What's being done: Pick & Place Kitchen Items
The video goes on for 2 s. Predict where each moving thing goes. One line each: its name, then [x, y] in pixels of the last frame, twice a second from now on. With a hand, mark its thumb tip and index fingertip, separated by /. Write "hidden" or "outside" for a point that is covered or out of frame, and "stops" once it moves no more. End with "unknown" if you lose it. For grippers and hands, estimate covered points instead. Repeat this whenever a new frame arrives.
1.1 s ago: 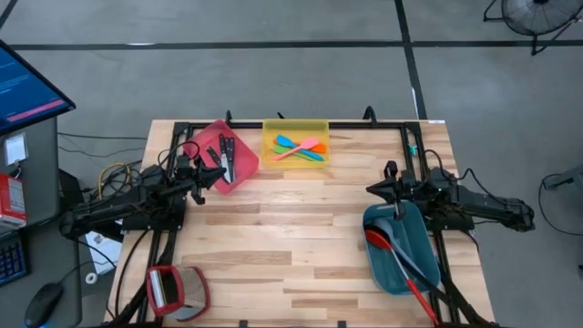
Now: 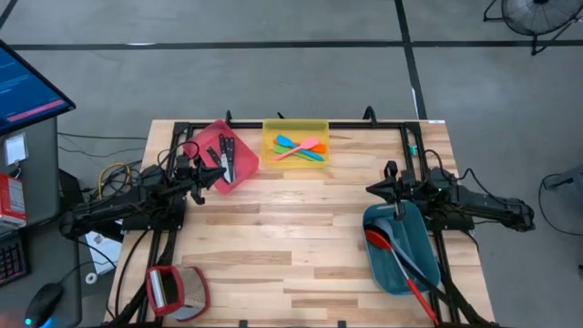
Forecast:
human hand: outside [26, 298]/[47, 294] [31, 295]/[52, 289] [35, 294]/[54, 286] [38, 295]/[52, 290]

